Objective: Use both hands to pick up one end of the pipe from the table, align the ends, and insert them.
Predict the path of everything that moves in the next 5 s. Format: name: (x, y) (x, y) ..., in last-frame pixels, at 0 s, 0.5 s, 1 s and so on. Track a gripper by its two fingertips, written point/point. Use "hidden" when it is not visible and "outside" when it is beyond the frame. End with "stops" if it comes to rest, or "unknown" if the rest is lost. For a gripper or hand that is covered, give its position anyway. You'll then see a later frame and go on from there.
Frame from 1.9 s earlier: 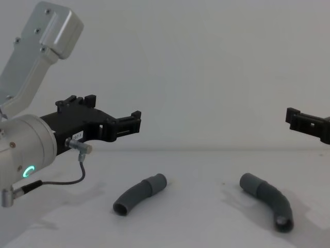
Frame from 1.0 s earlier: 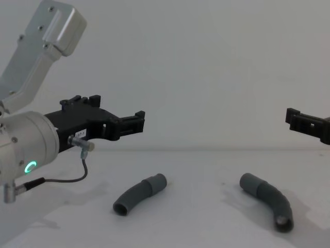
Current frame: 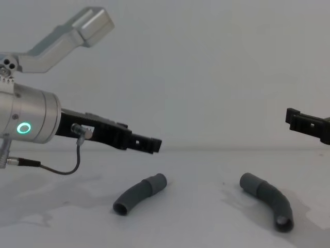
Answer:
robot's left gripper: (127, 127)/(159, 144) (130, 149)/(161, 165) (130, 157)/(160, 172) (127, 163)/(158, 178) (131, 168)/(162, 183) (129, 172)/(160, 186) (130, 176)/(162, 190) (130, 180)/(162, 194) (135, 184)/(156, 193) (139, 186)/(151, 191) (140, 186)/(151, 191)

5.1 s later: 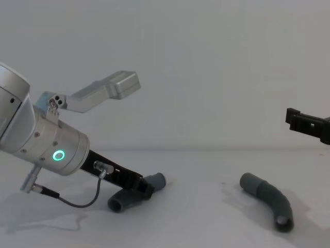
robot's right gripper: (289, 114)/outside (289, 115)/outside (281, 141)/(325, 130) (271, 178)/(311, 163) (260, 193)/(298, 178) (251, 187)/(288, 174) (246, 197)/(284, 184) (244, 205)/(283, 192) (247, 206)/(279, 196) (256, 204)/(271, 199) (258, 203)/(269, 200)

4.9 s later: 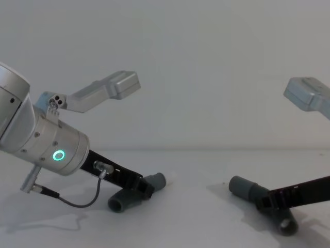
gray hose with white connector: (140, 190) (140, 182) (143, 159) (147, 133) (152, 116) (154, 115) (148, 118) (147, 121) (149, 124) (153, 126) (158, 127)
gray hose with wide socket: (267, 202) (267, 192) (270, 169) (274, 154) (279, 148) (282, 150) (286, 149) (288, 147) (289, 146) (287, 146) (286, 142)
robot's left gripper: (140, 186)/(151, 191) (140, 184)/(151, 189) (143, 155)/(153, 162) (148, 124)/(157, 133) (154, 111)/(161, 121) (157, 110)/(159, 121) (151, 114)/(150, 125) (151, 116)/(149, 127) (154, 119)/(151, 131) (157, 121)/(155, 133) (163, 122)/(160, 134)
robot's right gripper: (258, 203)/(269, 200) (258, 200)/(269, 196) (260, 171)/(271, 166) (263, 152)/(272, 146) (266, 152)/(272, 143) (274, 157)/(277, 145) (280, 157)/(282, 144) (282, 155)/(284, 142) (282, 154)/(284, 142) (281, 154)/(283, 141) (279, 150)/(281, 138)

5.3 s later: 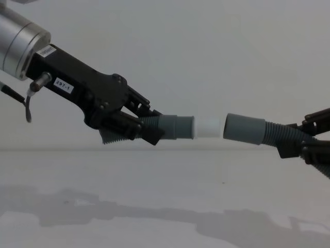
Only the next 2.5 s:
gray hose with white connector: (160, 128) (162, 127) (165, 126) (168, 128) (171, 127) (172, 126)
gray hose with wide socket: (285, 140) (284, 140) (284, 140) (283, 141) (280, 141) (278, 140)
robot's left gripper: (165, 123)/(162, 135) (166, 122)/(163, 134) (169, 121)/(166, 133) (174, 122)/(171, 134) (177, 122)/(174, 134) (176, 121)/(173, 132)
robot's right gripper: (279, 148)/(281, 136) (278, 149)/(281, 137) (277, 147)/(280, 136) (275, 147)/(278, 136) (272, 147)/(274, 136) (269, 147)/(272, 136)

